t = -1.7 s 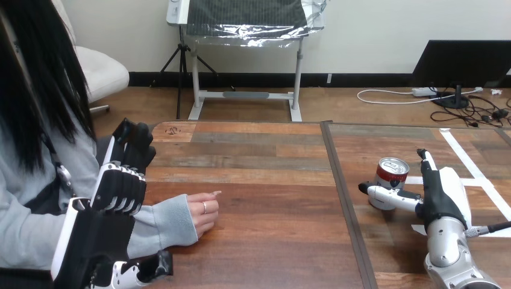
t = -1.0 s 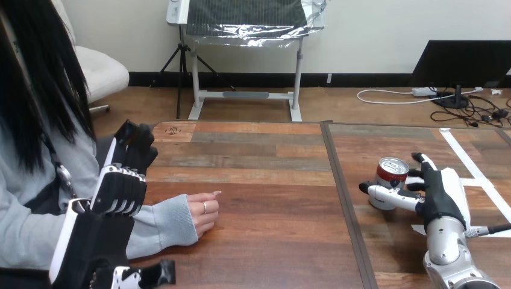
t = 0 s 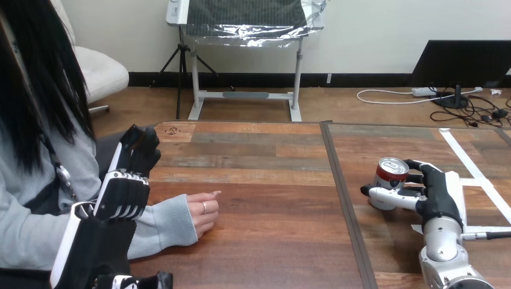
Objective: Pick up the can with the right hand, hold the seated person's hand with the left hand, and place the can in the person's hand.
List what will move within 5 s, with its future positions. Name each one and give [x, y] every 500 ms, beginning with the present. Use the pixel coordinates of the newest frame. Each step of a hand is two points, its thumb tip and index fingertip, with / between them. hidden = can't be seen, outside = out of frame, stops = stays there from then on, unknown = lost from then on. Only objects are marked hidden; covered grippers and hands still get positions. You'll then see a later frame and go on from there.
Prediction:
red and silver can: [389, 184] [389, 184] [389, 184] [387, 184] [385, 187] [382, 189] [379, 188] [378, 185] [374, 180] [365, 176] [360, 172]
left robot hand: [168, 280]/[134, 126] [168, 281]/[135, 127] [168, 283]/[137, 129] [168, 283]/[137, 129] [171, 283]/[140, 130] [170, 282]/[140, 130] [168, 280]/[137, 128] [168, 280]/[137, 128] [173, 278]/[150, 130] [195, 264]/[164, 131] [200, 253]/[165, 131]
right robot hand: [363, 189]/[405, 162] [361, 189]/[404, 162] [360, 189]/[403, 162] [361, 188]/[401, 162] [364, 185]/[397, 163] [363, 183]/[395, 164] [360, 181]/[392, 164] [359, 179]/[390, 161] [356, 175]/[387, 156] [348, 172]/[378, 152] [342, 169]/[372, 147]

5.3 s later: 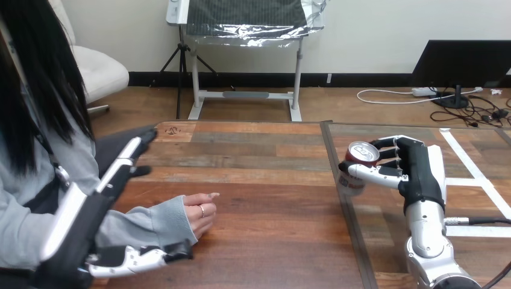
red and silver can: [358, 168] [352, 162] [345, 152] [340, 142] [338, 136] [333, 137] [331, 142] [328, 148] [327, 153] [324, 160] [319, 164]
left robot hand: [189, 249]/[154, 131] [172, 238]/[140, 126] [162, 231]/[139, 125] [160, 233]/[149, 133] [160, 246]/[157, 152] [157, 255]/[162, 171] [158, 259]/[166, 185] [158, 264]/[169, 199] [157, 263]/[170, 201] [157, 259]/[168, 207] [159, 257]/[168, 212]
right robot hand: [340, 165]/[370, 144] [336, 160]/[365, 137] [330, 151]/[359, 126] [326, 142]/[354, 116] [325, 137]/[351, 109] [321, 139]/[347, 109] [319, 146]/[344, 114] [318, 152]/[341, 119] [317, 160]/[339, 125] [315, 167]/[336, 131] [309, 170]/[331, 134]
person's hand: [218, 194]/[216, 207] [219, 194]/[217, 207] [219, 194]/[217, 207] [220, 194]/[217, 207] [220, 195]/[218, 208] [221, 197]/[218, 209] [221, 198]/[218, 210] [221, 198]/[218, 211] [220, 200]/[217, 212] [220, 203]/[216, 215] [220, 205]/[216, 216]

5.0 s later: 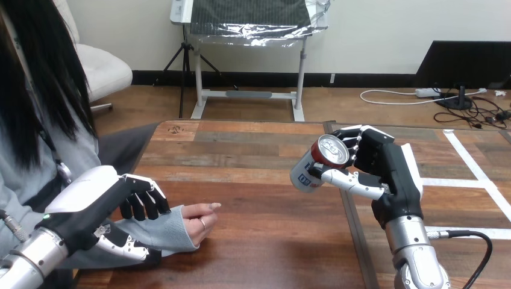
left robot hand: [159, 257]/[168, 212] [159, 262]/[171, 207] [158, 267]/[174, 202] [158, 272]/[176, 196] [159, 276]/[176, 194] [161, 279]/[176, 192] [162, 276]/[172, 192] [164, 267]/[170, 192] [167, 255]/[172, 193] [171, 248]/[178, 195] [174, 244]/[181, 196]
right robot hand: [309, 170]/[331, 134] [308, 171]/[330, 135] [308, 173]/[328, 136] [307, 174]/[327, 137] stops
person's hand: [220, 205]/[216, 216] [220, 202]/[217, 214] [221, 199]/[218, 212] [222, 199]/[219, 211] [223, 207]/[219, 219] [224, 216]/[220, 227] [224, 216]/[220, 227] [224, 216]/[220, 226] [230, 221]/[222, 230] [235, 222]/[227, 230] [240, 219]/[232, 228]

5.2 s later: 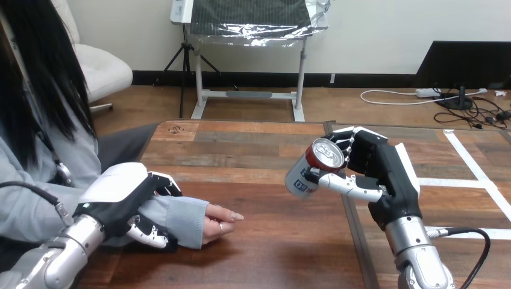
red and silver can: [315, 168] [314, 167] [311, 168] [309, 169] [302, 171] [292, 174] [281, 177] [270, 181] [261, 184] stops
left robot hand: [175, 243]/[180, 196] [176, 243]/[180, 196] [177, 243]/[178, 196] [178, 247]/[179, 199] [179, 252]/[181, 203] [181, 258]/[184, 208] [189, 247]/[192, 195] [197, 236]/[200, 182] [203, 229]/[206, 174] [205, 230]/[209, 174] [207, 229]/[211, 173]
right robot hand: [306, 176]/[323, 137] [305, 175]/[323, 137] [303, 176]/[320, 137] [301, 177]/[317, 139] [294, 179]/[310, 141] [285, 181]/[301, 144] [273, 186]/[288, 148] [260, 190]/[275, 152] [250, 195]/[263, 155] stops
person's hand: [243, 218]/[234, 227] [244, 215]/[235, 224] [244, 213]/[236, 222] [244, 216]/[236, 226] [244, 212]/[243, 230] [244, 206]/[253, 232] [247, 184]/[267, 224] [250, 163]/[281, 216] [254, 150]/[287, 212] [256, 150]/[282, 213] [257, 148]/[280, 211]

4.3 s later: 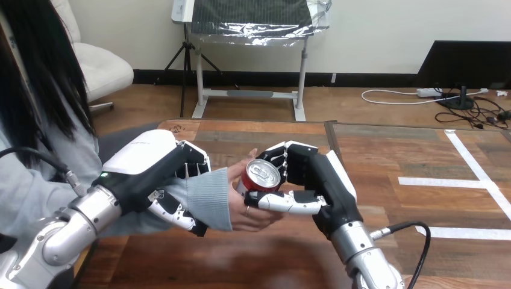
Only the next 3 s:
left robot hand: [204, 230]/[208, 175] [206, 229]/[210, 173] [208, 229]/[212, 172] [210, 228]/[213, 170] [210, 226]/[215, 169] [214, 224]/[221, 163] [220, 222]/[232, 153]
right robot hand: [246, 198]/[259, 157] [246, 196]/[259, 156] [246, 195]/[260, 155] [247, 193]/[261, 154] [248, 191]/[262, 150] [248, 187]/[262, 142] [247, 184]/[263, 130]
person's hand: [255, 150]/[283, 214] [256, 149]/[281, 212] [257, 147]/[278, 209] [258, 146]/[275, 207] [257, 143]/[276, 205] stops

